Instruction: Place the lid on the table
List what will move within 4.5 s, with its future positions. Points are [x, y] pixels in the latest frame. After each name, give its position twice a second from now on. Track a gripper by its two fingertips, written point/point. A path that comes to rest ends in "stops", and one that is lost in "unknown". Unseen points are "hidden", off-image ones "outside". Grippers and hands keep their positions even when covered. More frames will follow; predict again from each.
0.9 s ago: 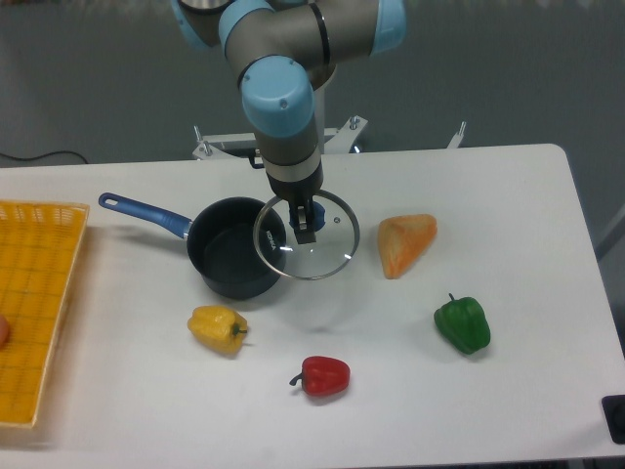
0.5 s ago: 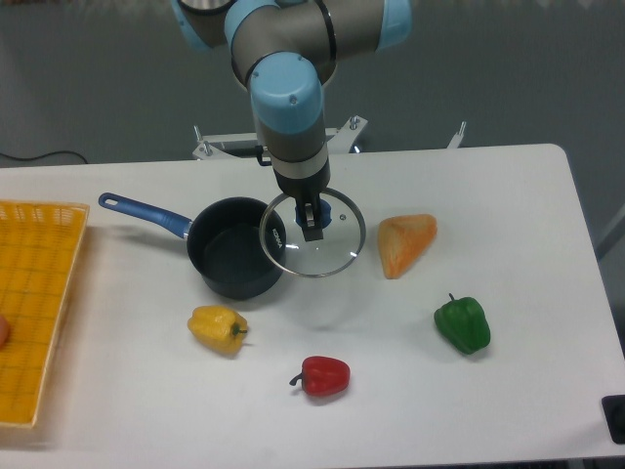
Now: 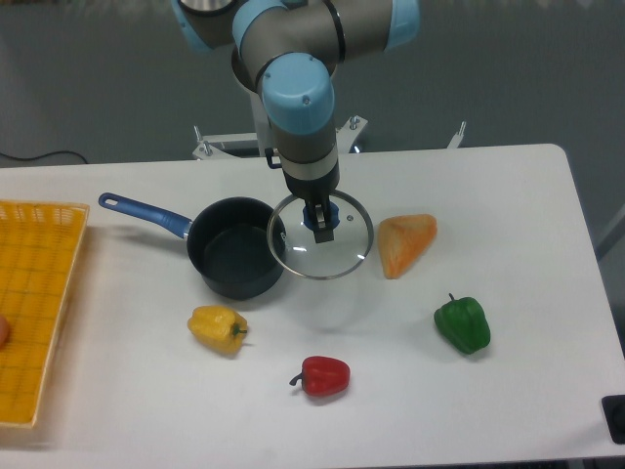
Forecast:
glass lid with blue knob: [320, 234] [327, 257] [336, 275] [345, 284] [349, 291] [348, 297] [345, 301] [342, 303] stops
gripper: [322, 228]/[320, 215] [329, 252]/[326, 239] [337, 273]/[334, 260] [350, 283]/[347, 270] [353, 290]/[349, 277] [350, 294]/[347, 285] [347, 296]/[344, 287] [342, 301]/[339, 291] [344, 301]/[340, 291] [346, 312]/[337, 283]

